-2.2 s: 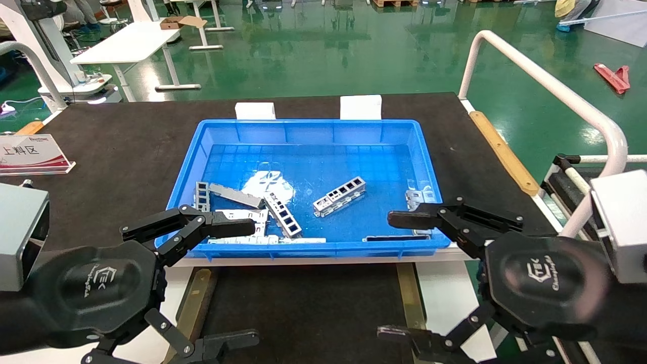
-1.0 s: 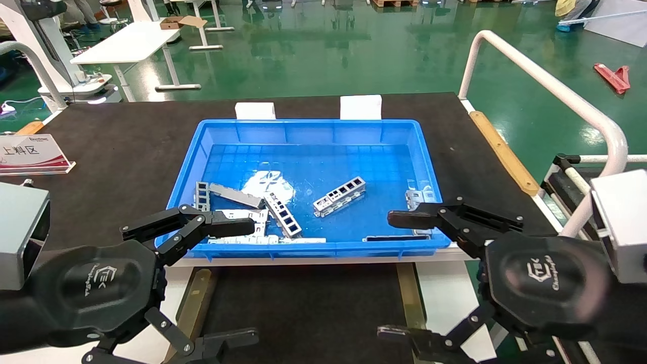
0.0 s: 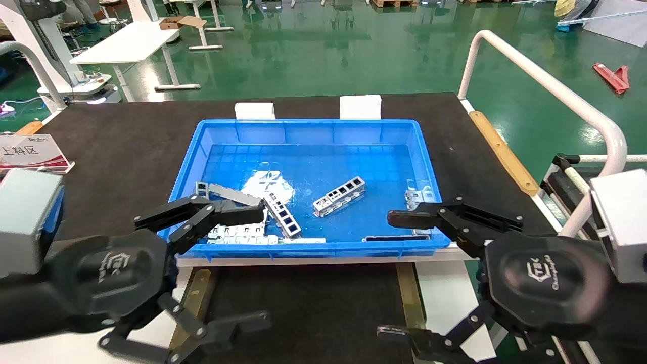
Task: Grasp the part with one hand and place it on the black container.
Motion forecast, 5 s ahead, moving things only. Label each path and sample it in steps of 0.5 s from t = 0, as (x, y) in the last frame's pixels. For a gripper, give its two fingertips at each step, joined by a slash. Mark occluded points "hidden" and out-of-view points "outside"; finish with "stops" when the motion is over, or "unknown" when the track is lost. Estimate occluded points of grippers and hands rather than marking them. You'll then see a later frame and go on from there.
slotted metal bracket: (339, 196) (339, 196) (339, 196) (339, 196) (339, 196) (339, 196) (339, 196) (340, 197) (333, 188) (336, 151) (343, 191)
robot's left gripper: (230, 309)/(232, 221) (279, 256)/(269, 195) (312, 220)/(297, 177) (340, 190)/(320, 158) (344, 192)/(321, 165) (343, 204)/(320, 179) (339, 209)/(317, 187) (335, 207)/(320, 194) (328, 196)/(322, 191) (324, 161)/(319, 157) (347, 167)/(343, 160)
robot's right gripper: (393, 317)/(397, 230) (393, 317)/(397, 230) (393, 317)/(397, 230) (393, 317)/(397, 230) (393, 317)/(397, 230) (393, 317)/(397, 230) (390, 313)/(394, 232) (381, 295)/(385, 244) (377, 277)/(379, 259) (377, 270)/(378, 265) (377, 270)/(378, 265)

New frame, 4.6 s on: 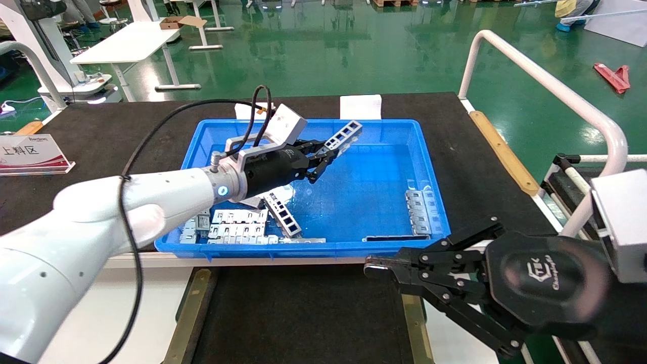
slotted metal bracket: (338, 143) (344, 203) (351, 263) (358, 324) (343, 320) (328, 316) (318, 307) (318, 296) (317, 298) (319, 302) (320, 303)
robot's left gripper: (327, 158)/(322, 153) (348, 173)/(344, 166) (331, 223)/(329, 214) (329, 322)/(326, 311) (321, 359)/(316, 351) (315, 342)/(308, 338) (312, 314)/(305, 313) (313, 304)/(306, 304) (311, 306)/(305, 307) (312, 311)/(306, 312) (318, 301)/(307, 302)

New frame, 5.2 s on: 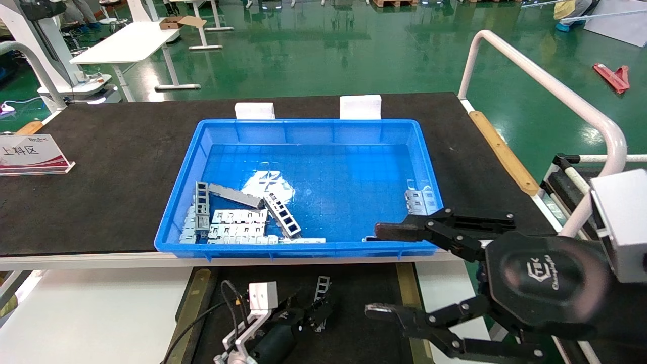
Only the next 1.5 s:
robot's left gripper: (322, 296)/(305, 296) (327, 331)/(302, 318) outside/(278, 342) outside/(252, 336)
robot's right gripper: (379, 287)/(382, 250) (387, 308)/(392, 235) (392, 317)/(397, 230) (393, 317)/(397, 230)

